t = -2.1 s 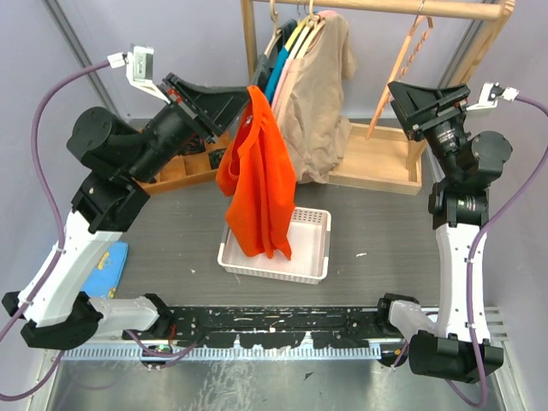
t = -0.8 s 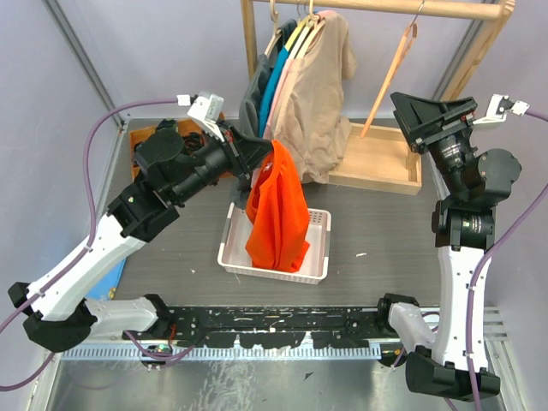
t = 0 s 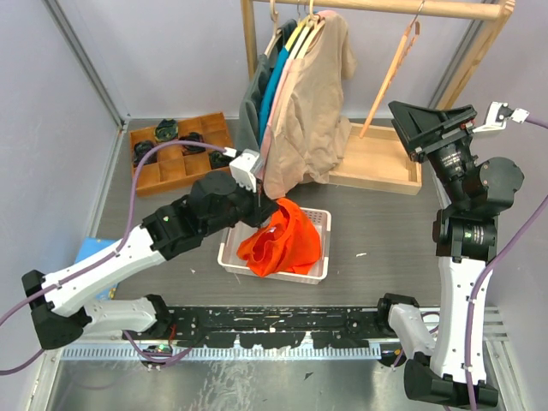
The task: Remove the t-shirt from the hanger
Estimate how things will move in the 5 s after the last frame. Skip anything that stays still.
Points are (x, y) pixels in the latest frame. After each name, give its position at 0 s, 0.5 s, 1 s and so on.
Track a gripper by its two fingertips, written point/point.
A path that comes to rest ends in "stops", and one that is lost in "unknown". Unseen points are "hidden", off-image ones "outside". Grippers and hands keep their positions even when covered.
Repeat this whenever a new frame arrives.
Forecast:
robot's left gripper: (277, 205)/(277, 205) (277, 224)/(277, 224) (254, 230)/(254, 230) (227, 225)/(254, 228) (213, 208)/(246, 210) (218, 172)/(251, 179) (221, 142)/(256, 150) (209, 135)/(246, 141) (205, 136)/(242, 142) (201, 135)/(239, 141) (226, 126)/(264, 133)
robot's right gripper: (394, 102)/(396, 118) (392, 111)/(395, 127) (388, 120)/(395, 137) (394, 122)/(402, 140) (396, 93)/(403, 108) (382, 62)/(388, 77) (321, 56)/(328, 69) (292, 67)/(299, 76) (285, 65)/(290, 71) (288, 68)/(290, 70) (309, 64)/(311, 67)

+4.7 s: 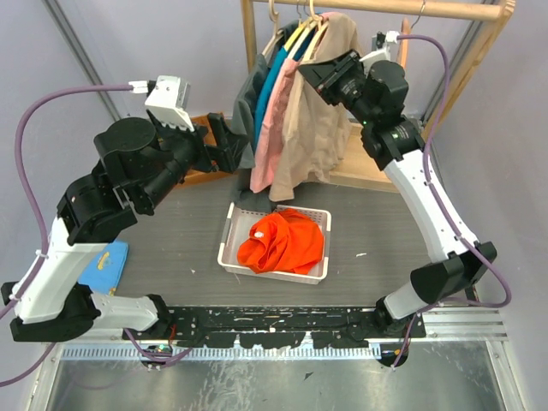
cream clothes hanger: (315, 45) (319, 48) (324, 46) (325, 47) (325, 48) (327, 51) (325, 50) (322, 49) stops
robot's left gripper: (208, 129)/(246, 135) (232, 127)/(269, 135) (225, 122)/(263, 130) (219, 98)/(258, 104) (227, 98)/(266, 104) (227, 98)/(266, 104) (229, 98)/(267, 105) (229, 96)/(268, 103) (233, 92)/(271, 101) (231, 90)/(269, 99) (229, 89)/(268, 97)
robot's right gripper: (300, 69)/(302, 72) (314, 64)/(316, 67) (320, 55)/(321, 58) (316, 52)/(317, 54) (327, 37)/(328, 39) (331, 50)/(332, 53) (340, 47)/(347, 57) (329, 39)/(337, 51) (323, 35)/(330, 46) (320, 36)/(325, 44) (318, 35)/(321, 40)

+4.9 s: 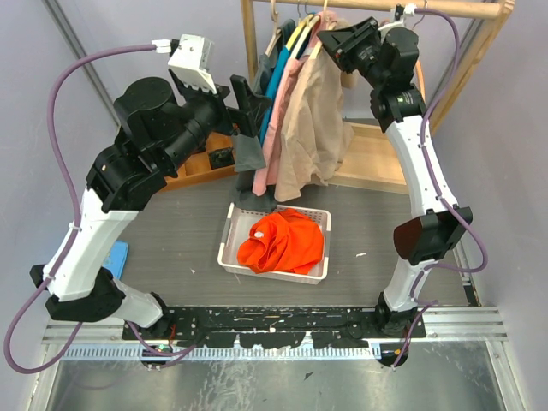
beige t-shirt: (314, 116) (317, 112) (317, 112) (320, 110) (324, 113) (328, 123) (331, 134) (332, 131) (334, 126) (337, 121) (348, 123)
cream clothes hanger: (319, 48) (319, 46) (319, 45) (320, 40) (323, 44) (329, 60) (334, 76) (341, 69) (350, 60) (361, 40) (375, 34)
robot's left gripper: (229, 89)/(268, 97) (229, 88)/(267, 97) (228, 88)/(267, 96) (228, 88)/(266, 96) (224, 88)/(262, 96) (225, 68)/(265, 75) (246, 67)/(283, 75) (286, 65)/(318, 76) (279, 47)/(313, 58) (240, 45)/(274, 57) (237, 48)/(271, 60)
robot's right gripper: (319, 35)/(321, 40) (318, 34)/(319, 38) (317, 32)/(319, 36) (317, 31)/(319, 35) (320, 20)/(322, 24) (320, 47)/(321, 50) (328, 71)/(329, 73) (330, 83)/(330, 85) (348, 53)/(347, 54) (364, 21)/(362, 23) outside

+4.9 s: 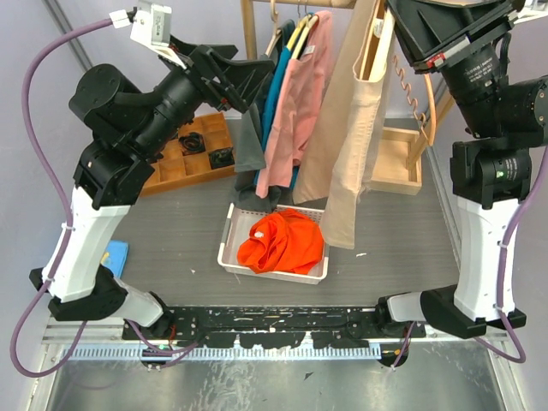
beige t-shirt: (348, 120) (350, 139) (343, 156) (337, 168) (337, 172) (336, 174) (336, 175) (337, 175) (337, 175) (336, 176) (334, 170)
cream clothes hanger: (378, 26) (365, 73) (355, 101) (351, 114) (352, 117) stops
robot's left gripper: (236, 48)/(270, 59) (250, 52)/(284, 63) (287, 61)/(317, 73) (309, 65)/(337, 79) (327, 72)/(350, 86) (327, 73)/(351, 87) (318, 88)/(343, 104) (324, 82)/(348, 100) (331, 80)/(351, 93) (341, 86)/(341, 86) (342, 102)/(342, 102)
robot's right gripper: outside (364, 65)/(363, 66) (354, 92)/(353, 94) (350, 107)/(349, 109) (350, 110)/(349, 112) (351, 110)/(349, 113) (351, 112)/(350, 114) (352, 113)/(350, 115) (352, 114)/(351, 116) (352, 114)/(351, 116) (354, 106)/(352, 109)

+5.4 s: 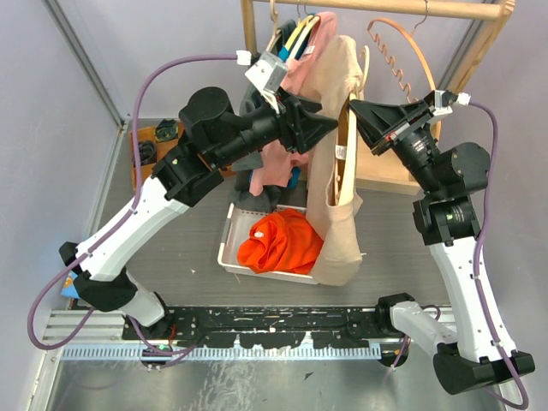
beige t-shirt: (332, 163) (341, 159) (344, 152) (344, 152) (344, 150) (343, 148) (341, 146) (339, 146) (347, 145) (345, 147) (340, 152)
cream clothes hanger: (350, 120) (356, 108) (359, 87) (362, 79) (361, 76) (359, 72) (357, 66) (356, 65) (359, 87) (358, 110) (355, 131)
robot's left gripper: (321, 106)/(336, 121) (289, 113)/(311, 133) (291, 160)/(309, 180) (297, 177)/(317, 196) (314, 189)/(320, 194) (309, 194)/(309, 194) (303, 205)/(303, 205) (304, 210)/(304, 210) (283, 194)/(303, 210) (248, 149)/(281, 170) (305, 123)/(337, 148)
robot's right gripper: (351, 101)/(350, 103) (363, 85)/(362, 87) (365, 64)/(364, 67) (370, 57)/(369, 60) (370, 52)/(369, 55) (372, 48)/(370, 51) (369, 41)/(368, 44) (368, 40)/(366, 43) (368, 56)/(366, 58) (360, 92)/(358, 94) (353, 117)/(351, 119)

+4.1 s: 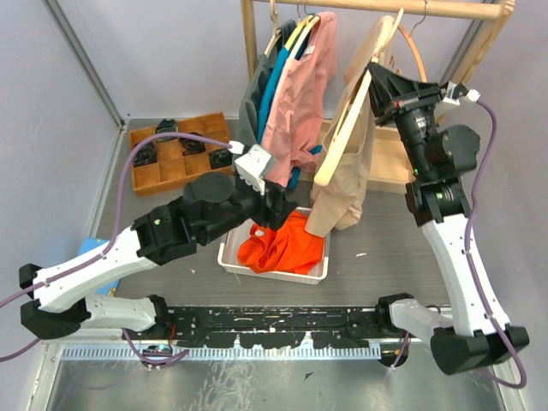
orange t-shirt: (283, 243) (283, 243) (283, 243) (283, 243) (283, 243) (283, 243) (283, 243) (283, 243) (275, 247) (266, 252) (263, 254)
beige t-shirt: (349, 144) (344, 149) (338, 154) (333, 157) (329, 156) (326, 160) (320, 171) (306, 181) (285, 188) (269, 189) (264, 185)
cream clothes hanger: (360, 95) (357, 116) (354, 137) (352, 156) (354, 169) (358, 171) (350, 141) (343, 104) (350, 77) (355, 64) (358, 55)
white plastic basket: (275, 243) (275, 243) (275, 243) (275, 243) (275, 243) (275, 243) (275, 243) (275, 243) (269, 247) (261, 251) (259, 253)
robot's left gripper: (275, 186)/(297, 202) (257, 137)/(291, 159) (312, 120)/(344, 144) (337, 113)/(340, 115) (334, 79)/(334, 79) (316, 77)/(316, 77) (301, 114)/(301, 114) (268, 134)/(268, 134) (236, 138)/(236, 138) (221, 116)/(221, 116) (230, 103)/(230, 103)
robot's right gripper: (371, 64)/(368, 67) (355, 102)/(354, 104) (353, 120)/(351, 122) (354, 128)/(352, 130) (352, 145)/(350, 147) (361, 152)/(360, 153) (354, 115)/(353, 117) (346, 76)/(344, 79) (355, 50)/(353, 53) (364, 40)/(363, 42) (368, 25)/(366, 28)

